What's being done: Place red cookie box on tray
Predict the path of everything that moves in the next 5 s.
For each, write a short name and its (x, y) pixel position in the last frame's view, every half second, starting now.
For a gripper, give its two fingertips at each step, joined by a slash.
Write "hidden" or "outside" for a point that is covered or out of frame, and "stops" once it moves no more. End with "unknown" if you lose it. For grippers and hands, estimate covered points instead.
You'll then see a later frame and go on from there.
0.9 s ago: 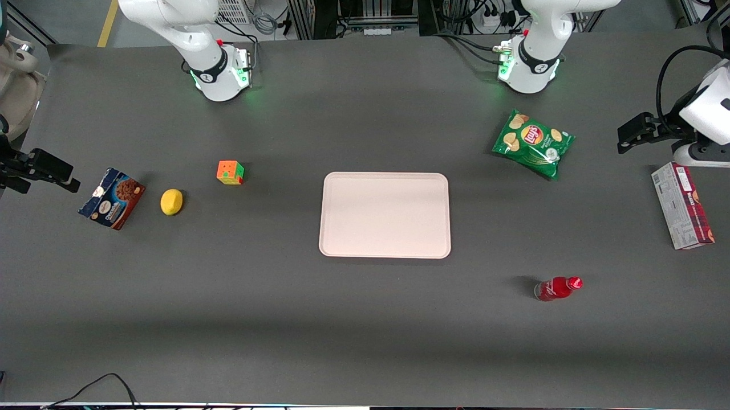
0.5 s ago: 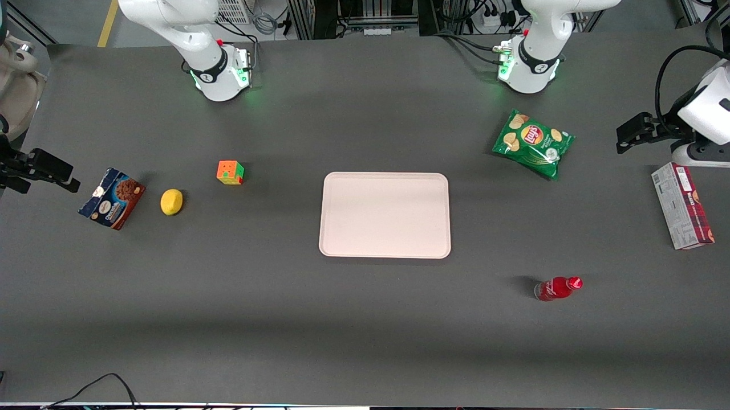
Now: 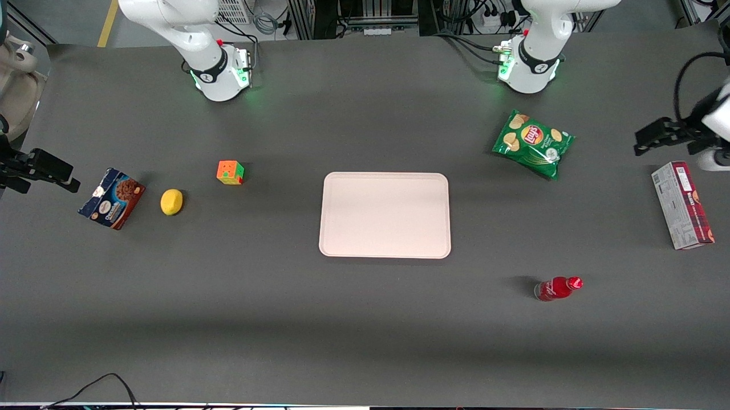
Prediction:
red cookie box: (683, 206) (683, 206) (683, 206) (683, 206) (683, 206) (683, 206) (683, 206) (689, 209) (694, 211) (697, 212) (635, 204)
gripper: (634, 151)/(683, 150) (678, 164)/(723, 160) (677, 170)/(718, 169) (679, 181)/(717, 183) (673, 187)/(707, 190) (669, 196)/(701, 199) (669, 199)/(699, 201) (674, 204)/(687, 204) (682, 212)/(694, 213) (689, 210)/(702, 212) (636, 200)/(650, 202)

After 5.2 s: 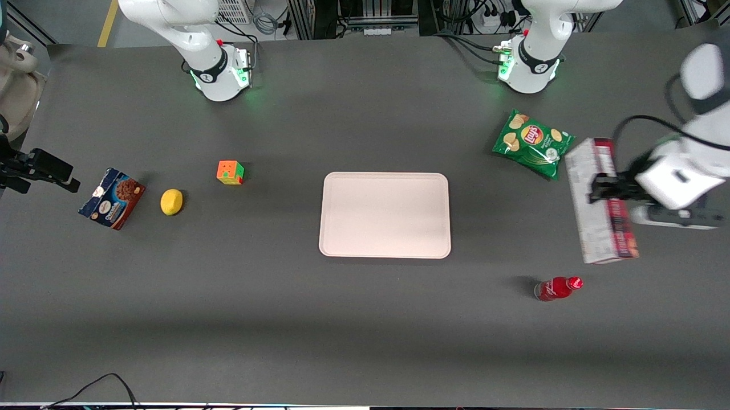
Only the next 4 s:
red cookie box: (601, 200) (505, 195) (470, 198) (436, 201) (433, 206) (434, 211) stops
gripper: (590, 199)/(605, 200) (494, 196)/(508, 196) (442, 209)/(454, 208) (423, 200)/(434, 200) (423, 204)/(433, 204) (427, 209)/(439, 209) (419, 212)/(448, 212) (435, 217)/(469, 216) (538, 210)/(580, 211)

